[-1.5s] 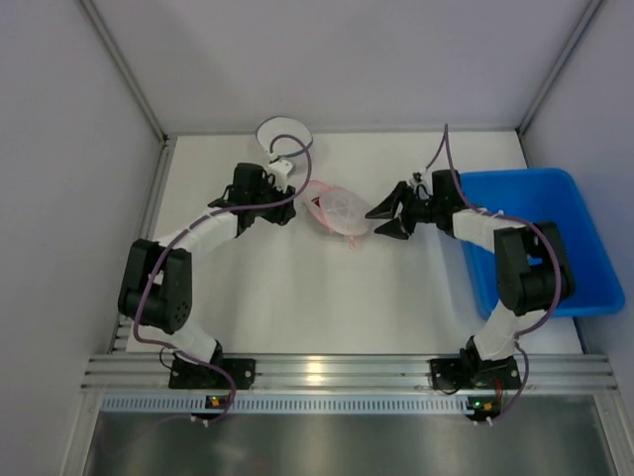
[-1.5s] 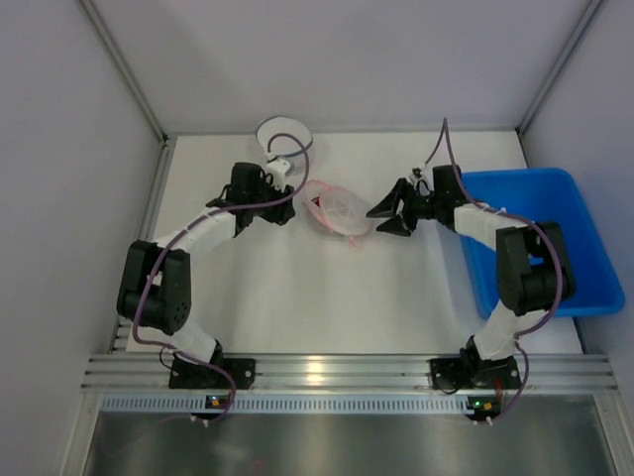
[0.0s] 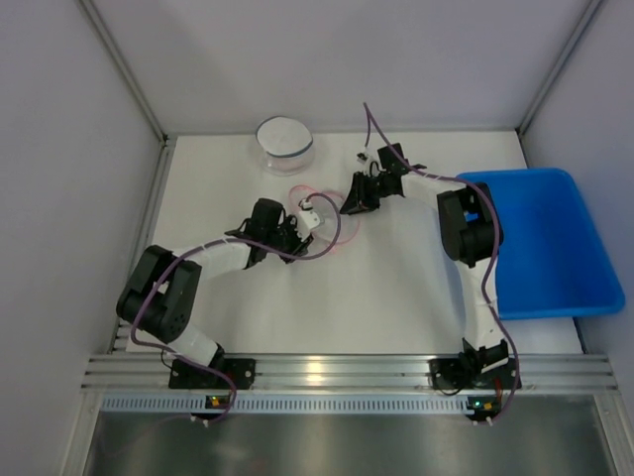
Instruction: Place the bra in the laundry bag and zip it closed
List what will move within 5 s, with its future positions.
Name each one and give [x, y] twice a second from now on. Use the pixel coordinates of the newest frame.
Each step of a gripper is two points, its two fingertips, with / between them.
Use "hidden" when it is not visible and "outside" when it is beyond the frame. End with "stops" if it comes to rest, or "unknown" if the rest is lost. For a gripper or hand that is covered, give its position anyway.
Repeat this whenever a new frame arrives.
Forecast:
pink-trimmed mesh laundry bag: [325, 216] [326, 215] [327, 214] [322, 214] [313, 215] [305, 216] [300, 216] stops
robot's left gripper: [303, 244]/[308, 252] [310, 234]/[314, 240] [316, 226]/[316, 226] [308, 234]/[308, 234] [298, 237]/[298, 237] [300, 236]/[300, 236] [297, 235]/[298, 235] [266, 231]/[276, 233] [277, 228]/[290, 234] [282, 223]/[291, 227] [288, 222]/[288, 222]
robot's right gripper: [341, 214]/[344, 215] [340, 214]/[342, 215] [339, 208]/[348, 210] [348, 213]/[358, 203] [321, 238]/[328, 222] [308, 248]/[313, 229] [312, 228]/[312, 228] [310, 225]/[310, 224] [303, 224]/[303, 223] stops

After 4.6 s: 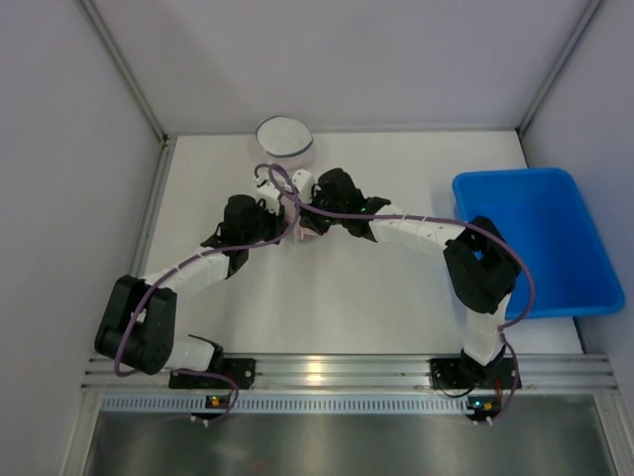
pink-trimmed mesh laundry bag: [296, 212] [296, 212] [296, 212] [296, 212] [293, 213] [292, 215] [292, 216] [292, 218] [292, 219] [291, 220] [283, 227]
robot's left gripper: [283, 221]/[288, 224] [285, 222]/[292, 225] [285, 220]/[289, 222] [282, 224]/[282, 224] [271, 218]/[271, 218] [284, 228]/[284, 228] [287, 233]/[287, 233] [289, 234]/[289, 234] [289, 233]/[289, 233] [288, 234]/[288, 234] [266, 232]/[266, 232]
robot's right gripper: [301, 223]/[301, 223] [301, 223]/[301, 223] [301, 225]/[301, 224] [302, 223]/[302, 223] [302, 218]/[302, 218] [309, 222]/[314, 205] [299, 230]/[300, 214] [290, 232]/[291, 220] [291, 233]/[291, 221] [291, 226]/[291, 226] [305, 223]/[304, 213]

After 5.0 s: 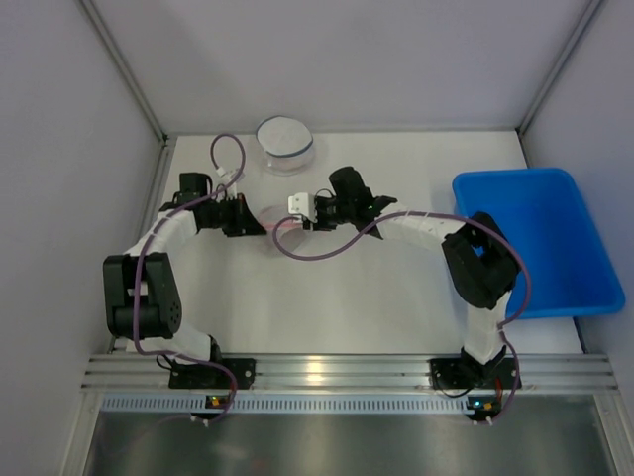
pink-trimmed mesh laundry bag: [283, 227] [283, 227] [282, 229] [280, 234] [274, 231] [276, 236] [279, 240] [280, 244] stops
robot's left gripper: [266, 232]/[266, 232] [278, 235]/[278, 235] [279, 231]/[279, 231] [262, 226]/[262, 226] [271, 226]/[271, 226] [274, 228]/[274, 228] [261, 230]/[261, 230] [269, 233]/[269, 233] [275, 235]/[275, 235] stops
robot's right gripper: [305, 223]/[305, 213] [295, 232]/[295, 216] [284, 226]/[284, 222] [295, 216]/[295, 215] [296, 221]/[296, 200] [279, 218]/[278, 213] [299, 214]/[299, 214] [302, 221]/[302, 200] [280, 227]/[279, 218] [280, 233]/[279, 219] [284, 237]/[283, 218]

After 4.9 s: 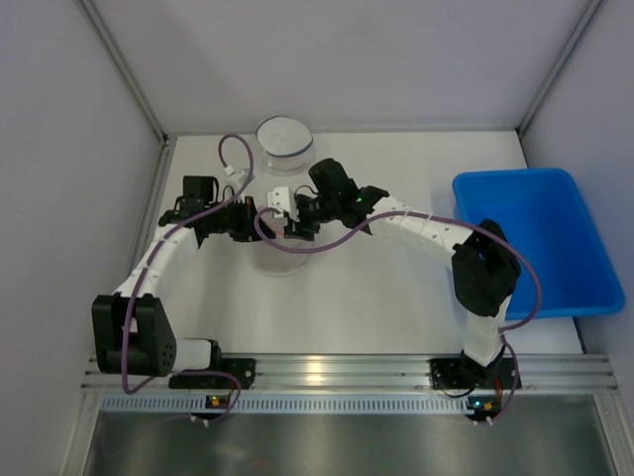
pink-trimmed mesh laundry bag: [282, 245] [283, 247] [284, 252] [287, 246] [289, 248] [292, 248] [294, 247] [298, 250] [301, 254] [297, 244] [293, 245]
robot's left gripper: [275, 235]/[275, 235] [275, 235]/[275, 235] [275, 234]/[275, 234] [262, 230]/[262, 230] [282, 237]/[282, 237] [282, 235]/[282, 235] [267, 231]/[267, 231] [281, 234]/[281, 234] [286, 236]/[286, 236] [266, 227]/[266, 227] [282, 228]/[282, 228]
robot's right gripper: [284, 237]/[282, 218] [283, 234]/[283, 222] [284, 227]/[284, 227] [302, 221]/[301, 204] [285, 243]/[282, 220] [289, 238]/[287, 226] [296, 221]/[296, 220] [301, 231]/[300, 206] [294, 231]/[294, 230] [302, 221]/[301, 213] [310, 229]/[307, 199]

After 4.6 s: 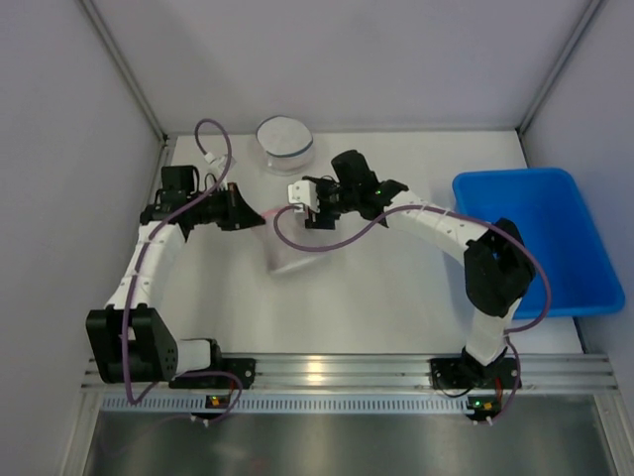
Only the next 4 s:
pink-trimmed mesh laundry bag: [295, 240] [292, 247] [293, 254] [295, 254] [326, 219] [344, 145] [350, 143] stops
robot's left gripper: [265, 221]/[265, 221] [284, 229]/[284, 229] [284, 233]/[284, 233] [268, 233]/[268, 233] [251, 226]/[268, 223] [245, 225]/[264, 222] [237, 225]/[259, 222] [224, 217]/[250, 216] [236, 223]/[264, 228]
robot's right gripper: [307, 222]/[305, 198] [304, 232]/[301, 205] [293, 228]/[293, 228] [292, 227]/[292, 226] [333, 189]/[333, 188] [350, 113]/[350, 113] [340, 167]/[344, 142] [339, 141]/[361, 108] [350, 230]/[371, 209]

